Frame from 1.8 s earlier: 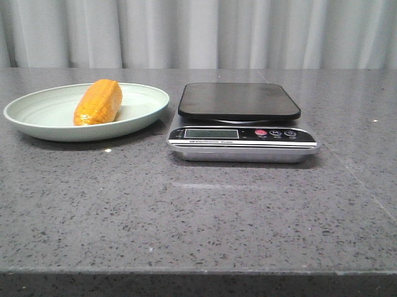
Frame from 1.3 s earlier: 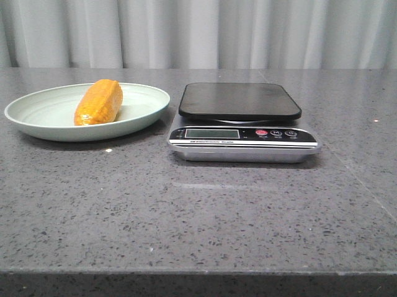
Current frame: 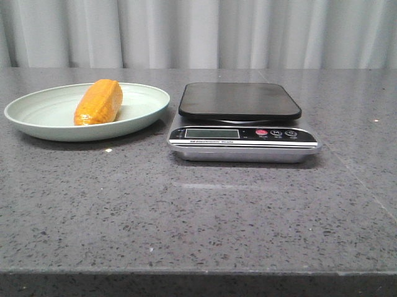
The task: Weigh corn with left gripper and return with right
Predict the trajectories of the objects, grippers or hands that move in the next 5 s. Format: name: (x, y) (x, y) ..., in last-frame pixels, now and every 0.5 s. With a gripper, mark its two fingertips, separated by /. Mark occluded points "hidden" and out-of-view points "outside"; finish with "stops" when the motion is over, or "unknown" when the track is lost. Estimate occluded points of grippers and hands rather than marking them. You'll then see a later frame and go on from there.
orange corn cob: (98, 103) (98, 103) (98, 103) (98, 102) (98, 93) (159, 58) (213, 67) (226, 83) stops
left gripper: outside (0, 31)/(50, 29) (42, 72)/(111, 73) (75, 102)/(125, 104) (82, 95)/(127, 102) (145, 60)/(189, 69) (197, 74)/(242, 81) (210, 61)/(258, 63) outside outside outside

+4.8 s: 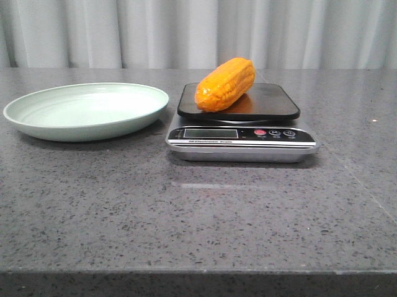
right gripper: outside outside outside outside outside outside outside outside (221, 28)/(289, 44) (200, 79)/(263, 91) (198, 91)/(246, 101)

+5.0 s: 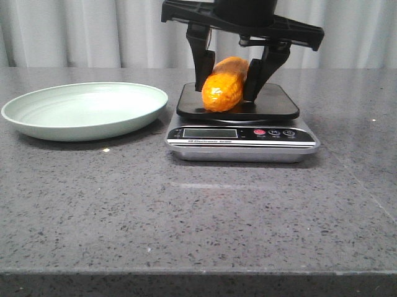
orange corn cob: (225, 85) (150, 90) (88, 95) (85, 102) stops
right gripper: (201, 91)/(249, 101) (124, 94)/(174, 104) (64, 85)/(119, 94) (89, 15)/(152, 21) outside outside outside outside outside outside outside

